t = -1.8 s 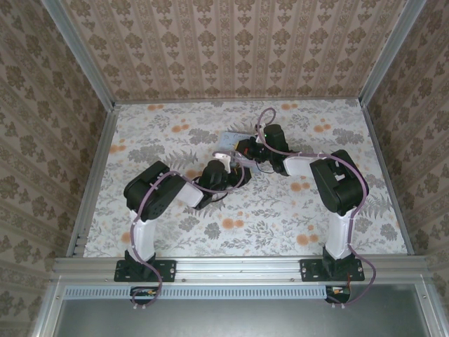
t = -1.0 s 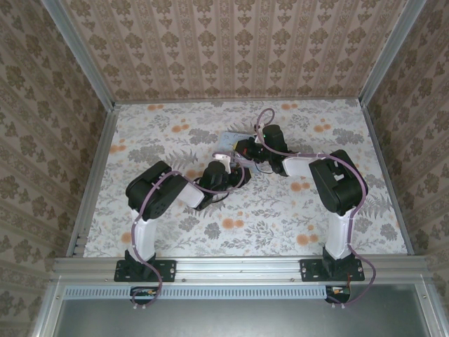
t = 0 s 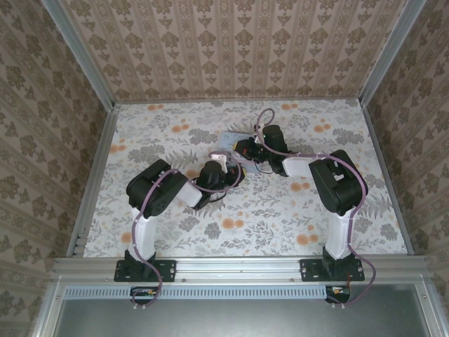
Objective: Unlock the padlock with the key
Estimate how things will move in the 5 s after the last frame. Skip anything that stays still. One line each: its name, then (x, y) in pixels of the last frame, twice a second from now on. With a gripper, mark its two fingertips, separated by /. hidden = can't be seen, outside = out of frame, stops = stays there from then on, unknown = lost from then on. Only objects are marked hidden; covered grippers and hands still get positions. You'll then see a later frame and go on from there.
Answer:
robot's right gripper: (234, 148)/(234, 148) (242, 153)/(242, 154) (253, 190)/(254, 190) (247, 193)/(247, 194) (248, 187)/(248, 187) (247, 182)/(247, 182) stops

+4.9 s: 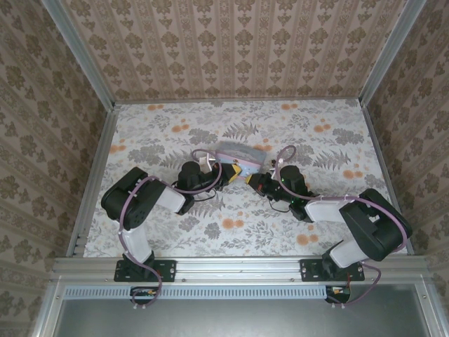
robot's right gripper: (246, 180)/(247, 180) (245, 176)/(245, 176) (244, 176)/(244, 176) (242, 173)/(242, 174) (244, 173)/(244, 173) (243, 172)/(243, 172) (241, 170)/(241, 170) (242, 171)/(242, 172) (243, 174)/(243, 174) stops

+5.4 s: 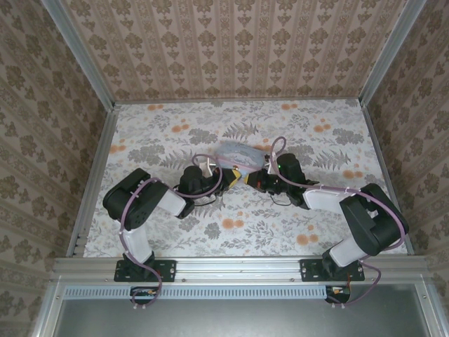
light blue cartoon tin box: (240, 161) (238, 159) (236, 158) (234, 157) (232, 156) (231, 156) (228, 155) (227, 154) (223, 153) (224, 154) (231, 159)
small blue padlock: (239, 173) (236, 172) (234, 171) (232, 171) (231, 170) (231, 169) (230, 167) (229, 166) (226, 166) (227, 168) (232, 173)
small metal keys on ring: (244, 178) (242, 178) (239, 177) (237, 176) (237, 175) (236, 174) (235, 172) (235, 170) (231, 170) (232, 171) (236, 177)
robot's left gripper: (239, 176)/(240, 176) (237, 178)/(237, 177) (236, 176)/(236, 175) (233, 174)/(234, 173) (235, 174)/(235, 174) (232, 172)/(232, 171) (229, 169)/(230, 168) (231, 169)/(231, 168) (227, 169)/(227, 169) (229, 169)/(230, 169) (232, 172)/(232, 172)
robot's right gripper: (244, 180)/(245, 180) (242, 181)/(242, 181) (240, 179)/(240, 180) (238, 177)/(238, 177) (240, 178)/(240, 178) (236, 174)/(237, 174) (235, 171)/(235, 171) (235, 169)/(235, 169) (228, 169)/(229, 169) (232, 169)/(232, 170) (234, 172)/(242, 181)

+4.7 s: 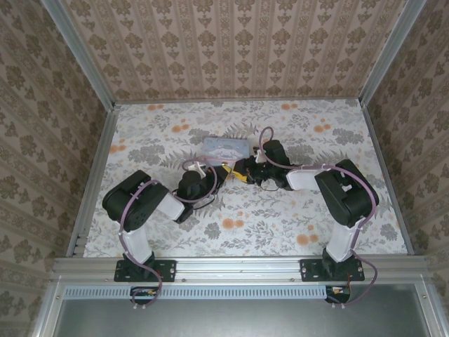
light blue cartoon tin box: (225, 155) (235, 161) (241, 166) (243, 168) (243, 167) (242, 166) (241, 166) (239, 165) (238, 165) (236, 164) (234, 159)
small blue padlock: (228, 168) (234, 176) (236, 183) hidden hidden hidden hidden hidden (234, 186) (236, 187) (241, 181)
small metal keys on ring: (233, 172) (238, 180) (239, 189) hidden hidden hidden hidden hidden hidden (240, 192) (246, 187)
robot's left gripper: (229, 171)/(230, 171) (235, 178)/(236, 178) (237, 185)/(237, 184) (236, 190)/(236, 189) (236, 189)/(236, 189) (236, 186)/(236, 186) (235, 184)/(235, 183) (235, 185)/(236, 184) (234, 188)/(234, 187) (228, 200)/(234, 196) (204, 191)/(219, 185)
robot's right gripper: (231, 170)/(234, 174) (237, 174)/(246, 182) (241, 188)/(251, 185) (240, 200)/(247, 193) (239, 200)/(244, 195) (240, 192)/(244, 189) (240, 187)/(241, 187) (233, 193)/(243, 189) (234, 192)/(246, 192) (244, 178)/(255, 182) (243, 166)/(253, 170)

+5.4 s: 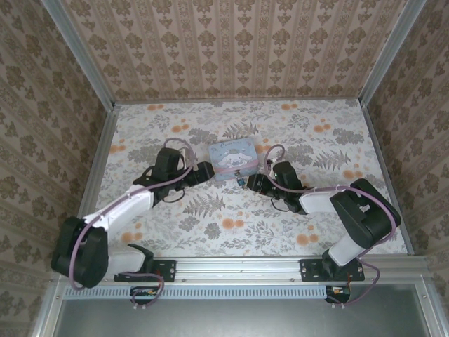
light blue cartoon tin box: (234, 159) (234, 159) (234, 159) (234, 159) (234, 159) (234, 158) (234, 157) (236, 157) (239, 157) (243, 157) (245, 156)
small blue padlock: (241, 181) (241, 180) (240, 180) (240, 180) (241, 180) (240, 180) (239, 179) (240, 179) (243, 179) (246, 178) (250, 176)
robot's left gripper: (193, 178)/(212, 171) (196, 164)/(214, 157) (196, 162)/(215, 155) (196, 162)/(215, 155) (196, 162)/(215, 155) (197, 164)/(216, 157) (198, 164)/(217, 158) (201, 163)/(222, 161) (199, 164)/(223, 167) (204, 164)/(227, 168) (208, 164)/(231, 167)
robot's right gripper: (248, 180)/(256, 183) (239, 181)/(246, 182) (238, 183)/(244, 183) (238, 182)/(244, 182) (241, 182)/(247, 183) (240, 181)/(244, 182) (240, 181)/(242, 181) (241, 181)/(241, 181) (244, 181)/(245, 181) (247, 181)/(247, 181) (251, 179)/(252, 179)

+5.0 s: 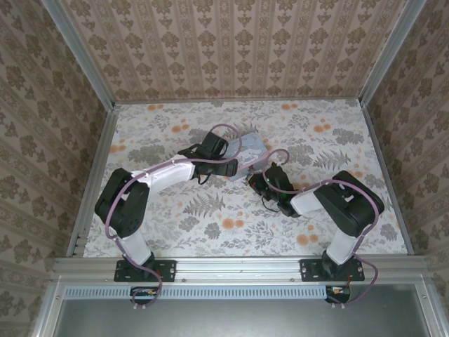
small blue padlock: (250, 176) (254, 173) (257, 171) (262, 168) (270, 163) (274, 162) (251, 186) (239, 203) stops
small metal keys on ring: (249, 183) (252, 180) (255, 177) (262, 173) (270, 169) (274, 169) (252, 193) (240, 213) stops
robot's left gripper: (208, 164)/(231, 167) (214, 163)/(236, 166) (216, 163)/(238, 166) (220, 162)/(241, 165) (222, 162)/(242, 164) (221, 162)/(243, 164) (211, 167)/(233, 169) (200, 163)/(223, 164) (177, 162)/(202, 160) (134, 158)/(161, 154) (127, 167)/(152, 163)
robot's right gripper: (251, 179)/(252, 179) (258, 175)/(258, 175) (259, 172)/(259, 173) (263, 169)/(263, 169) (265, 164)/(266, 165) (277, 164)/(277, 165) (253, 185)/(253, 186) (236, 209)/(236, 210) (257, 183)/(269, 193) (288, 148)/(310, 158) (317, 154)/(342, 162)

